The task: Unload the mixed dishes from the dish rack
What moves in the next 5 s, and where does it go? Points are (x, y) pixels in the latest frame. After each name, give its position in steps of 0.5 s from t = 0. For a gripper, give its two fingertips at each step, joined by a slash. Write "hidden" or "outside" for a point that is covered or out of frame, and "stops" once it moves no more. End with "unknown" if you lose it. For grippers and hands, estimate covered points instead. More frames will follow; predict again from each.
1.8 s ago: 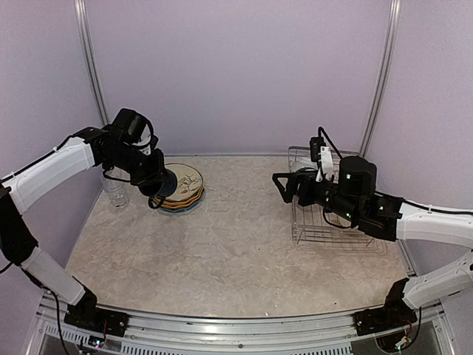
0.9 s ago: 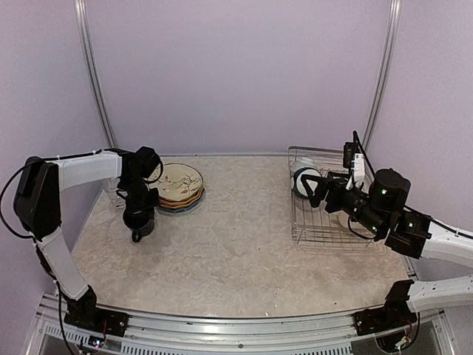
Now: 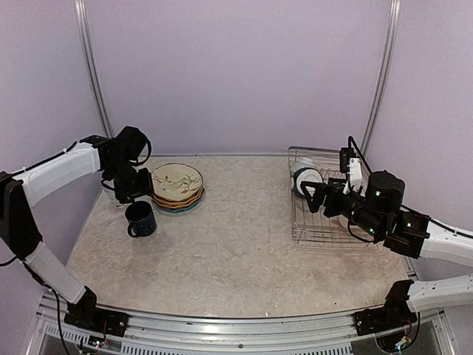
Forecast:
cream textured mug: (352, 213) (352, 213) (352, 213) (352, 213) (353, 212) (354, 212) (354, 212) (353, 211) (351, 209) (343, 205) hidden
robot's left gripper: (135, 200)/(153, 195) (134, 123)/(156, 110) (138, 122)/(153, 106) (122, 126)/(137, 109) (129, 131)/(143, 113) (140, 139)/(152, 119) (141, 139)/(153, 119) (141, 139)/(153, 119) (141, 139)/(152, 119) (143, 145)/(154, 124) (144, 144)/(156, 123)
robot's right gripper: (302, 184)/(329, 181) (304, 188)/(331, 186) (314, 182)/(343, 183) (314, 177)/(342, 184) (318, 189)/(341, 208) (327, 194)/(341, 217) (328, 197)/(339, 221) (332, 198)/(339, 214) (332, 204)/(334, 208) (330, 210)/(334, 212) (333, 213)/(342, 215)

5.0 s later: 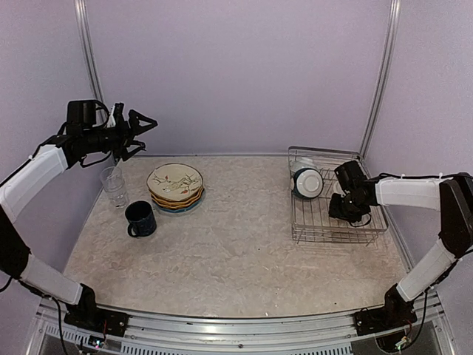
cream textured mug: hidden hidden (347, 206) (341, 190) (335, 169) (298, 152) (262, 145) (262, 145) (276, 138) (283, 134) (260, 155)
robot's left gripper: (145, 144)/(156, 124) (146, 147)/(158, 126) (149, 148)/(161, 128) (155, 150)/(167, 130) (178, 159)/(189, 140) (197, 162)/(200, 138) (219, 164)/(217, 133) (251, 151)/(245, 124) (267, 134)/(262, 123) (272, 122)/(269, 117) (267, 128)/(266, 126)
robot's right gripper: (331, 213)/(342, 215) (333, 209)/(343, 212) (341, 208)/(345, 210) (349, 187)/(353, 188) (346, 174)/(350, 176) (317, 150)/(319, 152) (272, 148)/(274, 149) (277, 152)/(278, 153) (292, 150)/(293, 151) (296, 149)/(296, 150) (289, 152)/(295, 156)

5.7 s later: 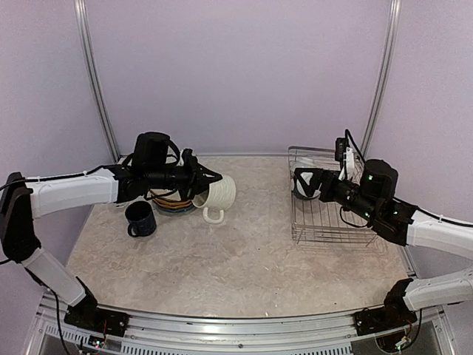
cream textured mug: (215, 195) (181, 223) (173, 227) stops
robot's left gripper: (220, 180)/(221, 178) (194, 216)/(197, 215) (187, 224)/(189, 224) (178, 222)/(195, 221) (182, 187)/(203, 183) (184, 143)/(207, 137) (181, 162)/(204, 158) (182, 163)/(205, 158) (185, 166)/(207, 161) (187, 168)/(209, 163) (188, 170)/(211, 165)
robot's right gripper: (295, 171)/(316, 173) (299, 180)/(323, 181) (306, 177)/(330, 178) (312, 178)/(339, 179) (320, 174)/(347, 177) (305, 166)/(330, 169) (304, 174)/(330, 174) (308, 179)/(332, 181) (326, 200)/(351, 201) (314, 174)/(340, 177) (307, 176)/(332, 178)

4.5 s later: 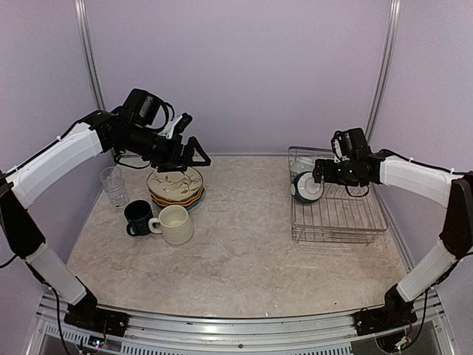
dark teal and white bowl: (307, 187) (307, 188) (308, 188) (316, 188) (332, 192) (336, 193) (335, 193) (334, 191) (332, 174) (274, 171) (218, 205)
robot's left gripper: (187, 168)/(209, 163) (188, 170)/(211, 165) (189, 171)/(211, 166) (193, 173)/(215, 169) (194, 174)/(217, 170) (197, 176)/(219, 174) (197, 177)/(220, 176) (197, 178)/(220, 177) (196, 177)/(220, 176) (179, 160)/(202, 158) (164, 142)/(185, 138)
robot's right gripper: (314, 174)/(340, 177) (307, 176)/(332, 178) (309, 179)/(335, 182) (327, 193)/(352, 197) (346, 196)/(373, 200) (341, 185)/(366, 192) (342, 197)/(354, 200) (348, 195)/(349, 195) (355, 181)/(356, 181) (287, 165)/(288, 165) (228, 201)/(228, 200)

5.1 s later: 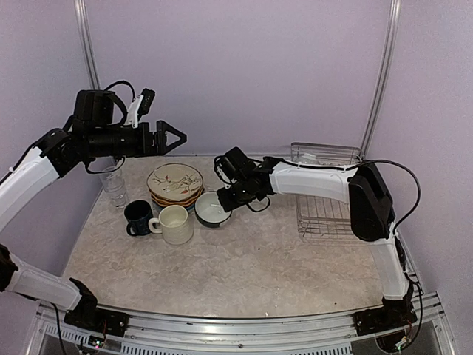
robot's left gripper: (163, 142)/(185, 138) (162, 141)/(184, 137) (163, 142)/(185, 138) (164, 143)/(186, 139) (166, 146)/(188, 142) (166, 146)/(188, 142) (166, 147)/(188, 142) (168, 149)/(190, 144) (171, 152)/(192, 147) stops
robot's right gripper: (227, 202)/(228, 201) (229, 211)/(232, 209) (229, 198)/(247, 191) (282, 182)/(304, 174) (320, 166)/(345, 154) (310, 168)/(328, 153) (304, 171)/(317, 153) (303, 173)/(314, 155) (304, 168)/(312, 155) (302, 168)/(311, 155) (307, 163)/(319, 151)

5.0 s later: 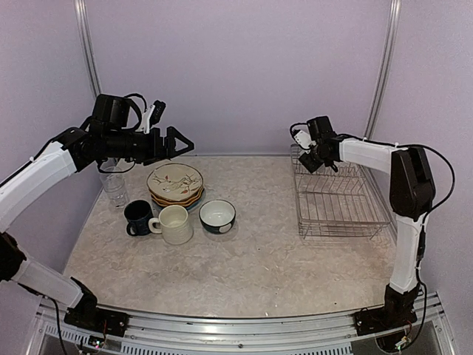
pale green bowl: (309, 160) (317, 147) (317, 149) (293, 146) (242, 165) (221, 166) (218, 172) (220, 178) (214, 185) (215, 200) (215, 208)
robot's left gripper: (171, 153)/(192, 146) (172, 153)/(192, 146) (173, 153)/(193, 147) (191, 167)/(208, 157) (200, 178)/(214, 168) (204, 179)/(211, 174) (206, 178)/(208, 177) (210, 184)/(211, 184) (202, 193)/(203, 193) (202, 205)/(204, 205) (199, 210)/(205, 210)
robot's right gripper: (307, 163)/(319, 151) (308, 146)/(326, 143) (317, 145)/(332, 150) (302, 142)/(313, 149) (250, 162)/(257, 169) (230, 163)/(233, 171) (227, 167)/(230, 176) (231, 173)/(237, 182) (250, 173)/(265, 182) (285, 163)/(307, 169) (301, 163)/(325, 166)

